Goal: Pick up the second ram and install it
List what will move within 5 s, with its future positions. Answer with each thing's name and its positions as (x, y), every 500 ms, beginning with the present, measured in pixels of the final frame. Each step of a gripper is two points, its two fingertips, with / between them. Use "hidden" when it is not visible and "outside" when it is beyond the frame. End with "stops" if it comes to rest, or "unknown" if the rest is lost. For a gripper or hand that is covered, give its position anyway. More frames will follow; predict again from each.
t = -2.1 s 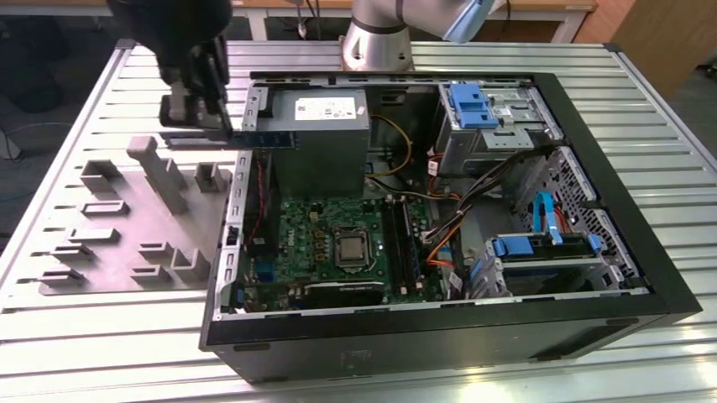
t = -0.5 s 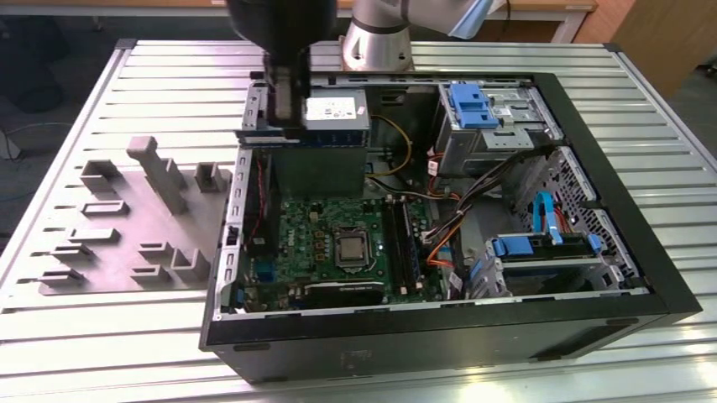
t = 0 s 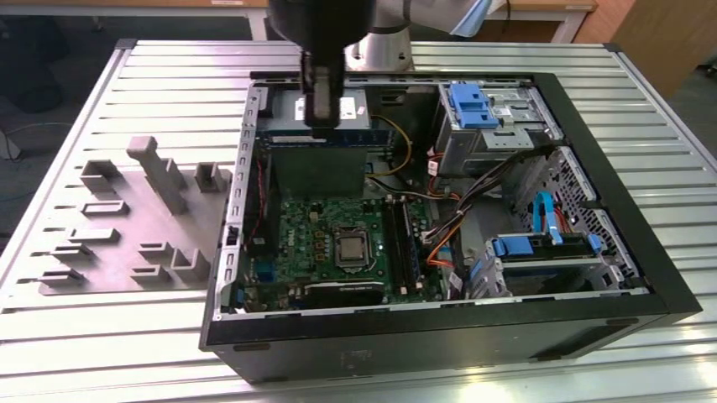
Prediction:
blue RAM stick: (325, 138) (347, 138) (363, 138) (363, 142) (363, 146) (363, 151) (363, 155) (362, 162) (362, 169) (362, 174) (362, 178)
gripper: (321, 137)/(321, 138) (343, 136)/(343, 138) (357, 136)/(357, 137) (357, 136)/(357, 138) (357, 142)/(357, 143) (357, 148)/(357, 150) (357, 155)/(357, 157) (357, 162)/(357, 163) (356, 168)/(356, 169) (356, 174)/(356, 175) (356, 179)/(356, 181)

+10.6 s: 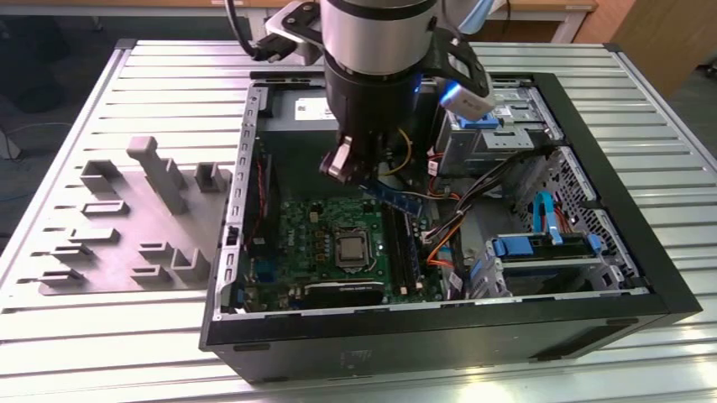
gripper: (366, 183)/(365, 185) (368, 184)/(367, 185) (369, 184)/(368, 185) (371, 185)/(369, 186) (372, 186)/(371, 187) (373, 187)/(372, 188) (375, 188)/(373, 188) (376, 189)/(374, 189) stops

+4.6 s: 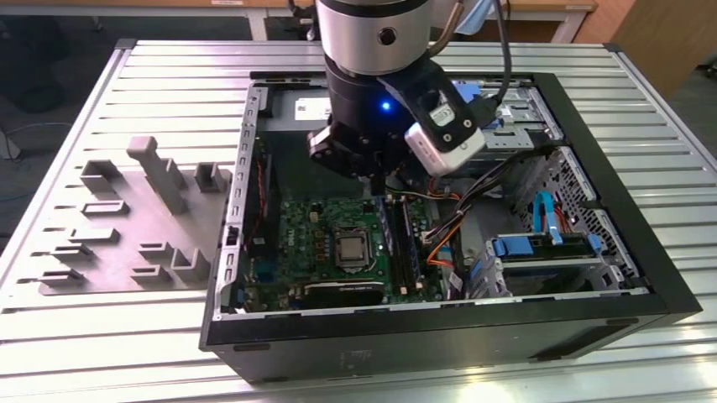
blue RAM stick: (379, 195) (377, 195) (376, 195) (374, 196) (374, 196) (377, 198) (379, 199) (382, 200) (386, 203) stops
gripper: (378, 191)/(376, 192) (379, 193)/(377, 193) (379, 193)/(377, 193) (374, 193)/(373, 193) (372, 194)/(370, 194) (372, 194)/(370, 194) (375, 196)/(374, 197) (381, 198)/(379, 198) (386, 199)/(384, 199) stops

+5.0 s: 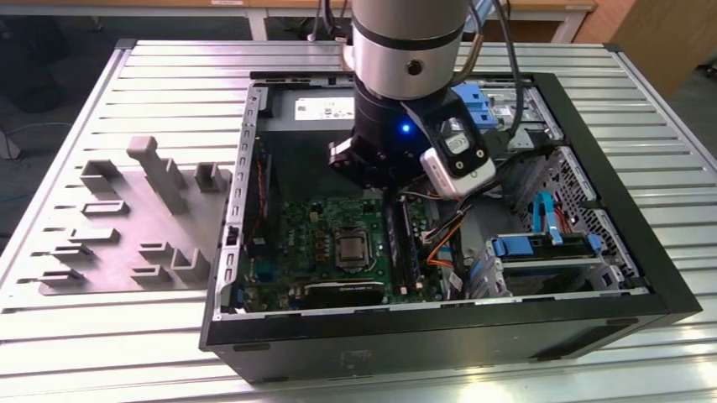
blue RAM stick: (390, 207) (391, 208) (393, 210) (393, 211) (393, 212) (392, 215) (393, 217) (395, 219) (396, 221) stops
gripper: (389, 203)/(387, 203) (391, 205)/(390, 205) (392, 206)/(390, 207) (392, 207)/(390, 207) (392, 208)/(390, 208) (391, 210)/(390, 210) (391, 212)/(389, 212) (392, 214)/(390, 214) (394, 215)/(393, 215) stops

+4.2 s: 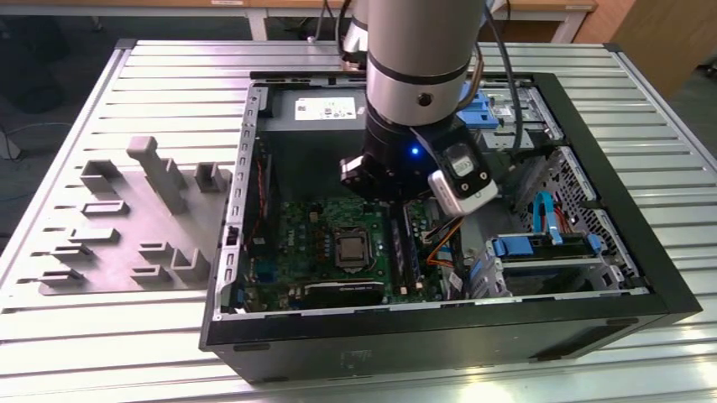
blue RAM stick: (397, 222) (397, 224) (397, 227) (397, 230) (398, 231) (399, 233) (398, 235) stops

